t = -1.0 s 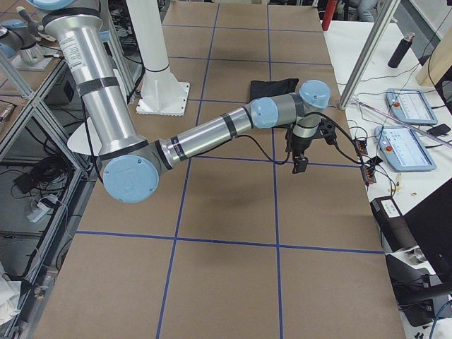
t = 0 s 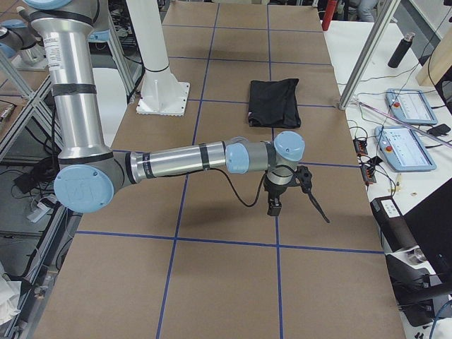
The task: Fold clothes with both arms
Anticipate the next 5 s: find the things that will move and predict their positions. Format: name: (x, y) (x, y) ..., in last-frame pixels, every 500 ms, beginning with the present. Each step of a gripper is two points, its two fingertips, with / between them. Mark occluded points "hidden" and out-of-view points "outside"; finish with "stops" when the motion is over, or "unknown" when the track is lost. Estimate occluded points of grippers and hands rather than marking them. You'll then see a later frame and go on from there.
robot's left gripper: outside outside outside outside/(251, 0) outside/(253, 0) outside/(254, 0) stops
robot's right gripper: (268, 190)/(271, 212) (260, 201)/(262, 224) (255, 206)/(255, 229) (245, 208)/(245, 232) (237, 215)/(237, 239) (238, 210)/(238, 235) (236, 209)/(236, 234) stops

